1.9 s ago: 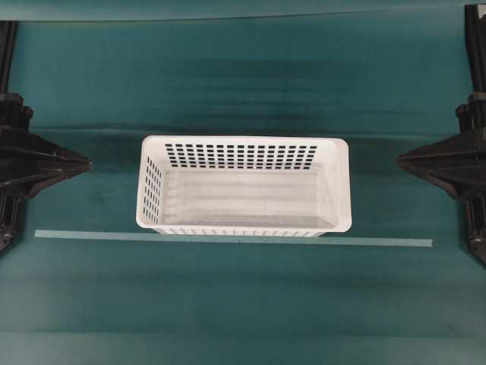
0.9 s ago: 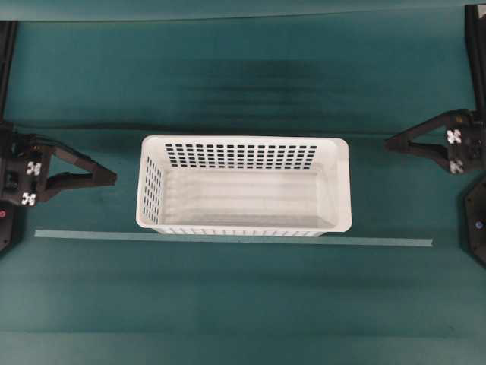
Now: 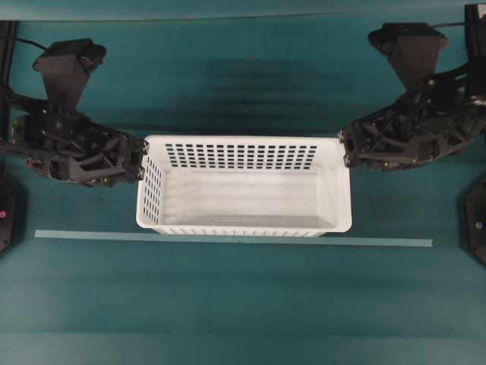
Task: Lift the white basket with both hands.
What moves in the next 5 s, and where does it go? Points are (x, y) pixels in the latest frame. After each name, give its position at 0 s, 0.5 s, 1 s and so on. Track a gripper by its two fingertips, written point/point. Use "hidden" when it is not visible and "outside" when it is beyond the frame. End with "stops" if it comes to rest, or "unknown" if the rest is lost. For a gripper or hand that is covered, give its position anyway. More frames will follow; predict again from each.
white perforated basket: (244, 186) (244, 186) (244, 186) (244, 186) (244, 186) (244, 186) (244, 186) (243, 184) (243, 168) (244, 151) (254, 112)
robot's left gripper: (141, 174)/(141, 174) (141, 174)/(141, 174) (131, 176)/(159, 178) (131, 180)/(178, 181) (144, 186)/(190, 188) (144, 188)/(189, 190) (164, 191)/(170, 191) (167, 191)/(171, 191) (166, 184)/(170, 184) (154, 162)/(158, 162) (149, 128)/(153, 128)
robot's right gripper: (364, 163)/(364, 163) (352, 168)/(356, 167) (326, 172)/(375, 168) (308, 178)/(355, 179) (309, 195)/(355, 194) (301, 192)/(346, 192) (318, 192)/(328, 193) (317, 192)/(326, 192) (319, 185)/(330, 185) (329, 157)/(341, 157) (343, 129)/(356, 130)

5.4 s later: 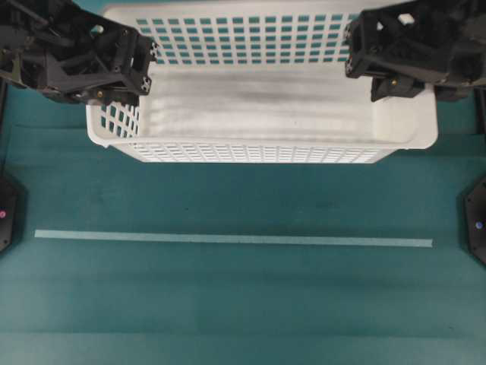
white perforated basket: (260, 84) (267, 66) (268, 53) (265, 49) (259, 68) (249, 104) (245, 130) (245, 150) (244, 169) (243, 179) (243, 186)
robot's left gripper: (146, 95)/(151, 96) (141, 73)/(146, 73) (137, 52)/(143, 53) (133, 52)/(139, 53) (138, 67)/(143, 68) (138, 112)/(143, 113) (153, 142)/(157, 142) (157, 161)/(161, 161) (165, 175)/(169, 176) (167, 191)/(170, 191) (166, 191)/(169, 192)
robot's right gripper: (367, 92)/(381, 93) (381, 77)/(396, 78) (387, 66)/(402, 67) (384, 65)/(400, 66) (380, 83)/(395, 83) (342, 123)/(355, 122) (331, 144)/(343, 143) (324, 171)/(335, 170) (322, 184)/(332, 183) (318, 198)/(328, 196) (316, 201)/(326, 200)

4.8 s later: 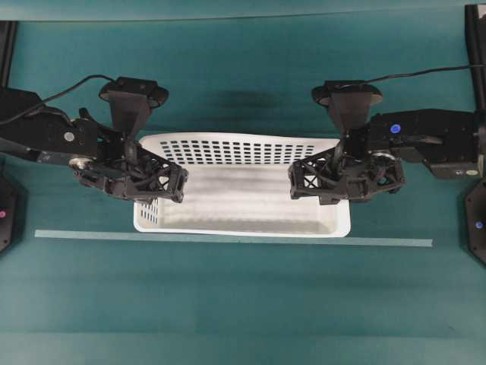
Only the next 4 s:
robot's left gripper: (166, 191)/(169, 192) (168, 191)/(171, 192) (171, 191)/(174, 191) (161, 187)/(193, 194) (157, 186)/(198, 195) (151, 178)/(193, 187) (136, 161)/(174, 173) (141, 135)/(162, 163) (104, 110)/(97, 164)
robot's right gripper: (317, 199)/(327, 198) (317, 203)/(327, 202) (318, 207)/(328, 207) (304, 205)/(331, 201) (290, 203)/(335, 196) (299, 183)/(345, 178) (315, 164)/(359, 156) (310, 145)/(338, 122) (344, 126)/(352, 76)

